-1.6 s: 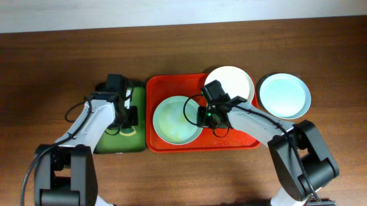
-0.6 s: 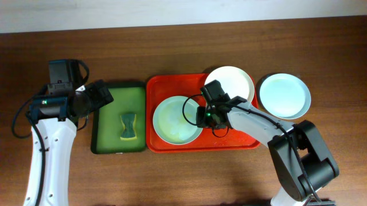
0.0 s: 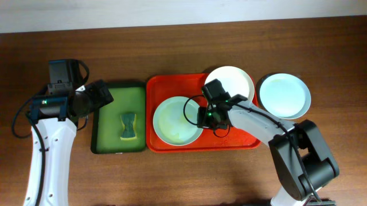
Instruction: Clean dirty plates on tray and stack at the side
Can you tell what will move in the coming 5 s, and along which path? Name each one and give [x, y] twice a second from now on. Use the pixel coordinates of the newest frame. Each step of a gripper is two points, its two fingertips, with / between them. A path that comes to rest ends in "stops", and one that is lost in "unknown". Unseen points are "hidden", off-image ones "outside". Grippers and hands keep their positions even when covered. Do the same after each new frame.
pale green plate: [178, 121] [153, 96] [128, 71] [122, 62] [135, 72] [180, 84] [238, 90] [285, 95] stops
robot's right gripper: [202, 123]/[202, 123] [189, 96]/[189, 96] [157, 66]/[157, 66] [142, 51]/[142, 51] [158, 71]/[158, 71] [221, 63]/[221, 63] [318, 104]/[318, 104] [297, 100]/[313, 112] [248, 95]/[258, 100] [248, 100]/[253, 104] [244, 101]/[247, 103]

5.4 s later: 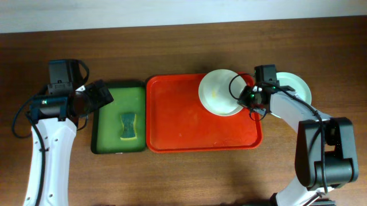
white plate: [223, 93] [210, 107] [204, 113] [204, 113] [204, 113] [204, 113] [204, 113] [201, 114] [200, 114] [200, 115] [196, 117]
green and yellow sponge: [128, 126] [128, 126] [128, 126] [128, 126] [128, 126] [128, 126] [128, 126] [128, 126] [125, 120] [121, 114] [118, 110]
robot's left gripper: [76, 108]/[105, 93] [76, 108]/[105, 93] [76, 108]/[105, 93] [76, 108]/[105, 93] [88, 115]/[116, 102] [106, 123]/[135, 116] [107, 123]/[136, 116] [113, 126]/[133, 121] [123, 125]/[133, 123] [130, 127]/[130, 127] [116, 106]/[116, 106]
robot's right gripper: [244, 103]/[244, 103] [226, 127]/[227, 128] [215, 119]/[232, 125] [228, 104]/[249, 111] [229, 110]/[252, 115] [229, 108]/[251, 112] [227, 117]/[238, 120] [225, 117]/[225, 117] [225, 117]/[225, 117] [225, 117]/[225, 117] [219, 121]/[219, 121]

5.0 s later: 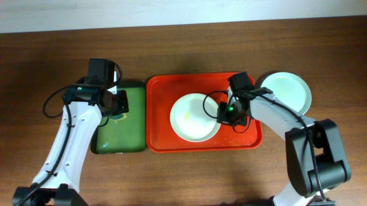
white plate: [196, 117] [196, 116] [196, 116] [190, 115] [183, 116] [176, 118] stops
green and yellow sponge: [118, 110] [118, 110] [118, 113] [129, 103] [145, 101] [163, 109] [164, 112] [167, 116] [172, 118] [171, 112] [176, 114]
robot's left gripper: [116, 106]/[116, 106] [116, 106]/[116, 106] [117, 110]/[117, 110] [126, 107]/[126, 107] [152, 98]/[152, 98] [166, 106]/[166, 106] [165, 111]/[165, 111] [168, 115]/[168, 115] [176, 113]/[176, 113] [172, 109]/[172, 109] [179, 114]/[179, 114]
robot's right gripper: [219, 121]/[219, 121] [219, 119]/[219, 119] [220, 120]/[220, 120] [217, 119]/[217, 119] [207, 119]/[207, 119] [200, 119]/[200, 119] [201, 122]/[201, 122] stops

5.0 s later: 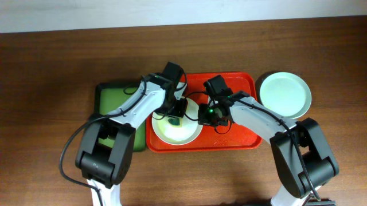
green and yellow sponge: [176, 114] [171, 111] [169, 113] [168, 113] [165, 110] [169, 110] [166, 115] [163, 113] [143, 109] [121, 112] [123, 121]
robot's left gripper: [179, 114]/[179, 114] [174, 111]/[174, 111] [171, 113]/[171, 113] [171, 112]/[171, 112] [164, 110]/[164, 110] [176, 116]/[176, 116] [167, 118]/[167, 118] [169, 115]/[169, 115] [156, 109]/[156, 109] [114, 106]/[114, 106] [121, 121]/[128, 120]
robot's right gripper: [202, 121]/[202, 121] [193, 106]/[206, 108] [199, 121]/[209, 122] [202, 124]/[203, 124] [202, 124]/[203, 124] [203, 124]/[203, 124] [202, 124]/[203, 124] [198, 124]/[207, 125] [202, 106]/[223, 112] [205, 107]/[226, 112] [200, 111]/[222, 114]

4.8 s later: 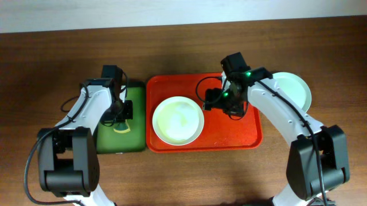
robot's left gripper: [123, 120]/[123, 120] [110, 108]/[133, 105] [75, 90]/[104, 78] [75, 90]/[104, 78] [75, 90]/[104, 78] [75, 90]/[104, 78] [75, 90]/[104, 78] [75, 90]/[104, 78] [74, 86]/[103, 74] [43, 96]/[71, 78] [38, 100]/[63, 80]
robot's right gripper: [204, 108]/[225, 112] [199, 112]/[222, 115] [196, 119]/[218, 120] [196, 118]/[218, 119] [198, 122]/[219, 123] [200, 120]/[216, 122] [200, 123]/[204, 123] stops

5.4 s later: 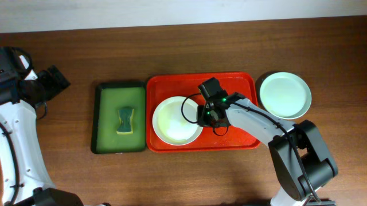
white plate: [178, 121] [179, 121] [180, 121] [180, 121] [180, 121] [179, 117] [168, 100] [134, 101] [126, 100] [184, 98] [242, 96]
robot's right gripper: [202, 121]/[206, 122] [203, 120]/[203, 120] [206, 113]/[206, 113] [203, 106]/[215, 107] [203, 122]/[209, 123] [205, 124]/[205, 124] [192, 97]/[192, 97] [161, 100]/[161, 99] [134, 94]/[134, 94] [156, 93]/[156, 93] [265, 83]/[265, 83]

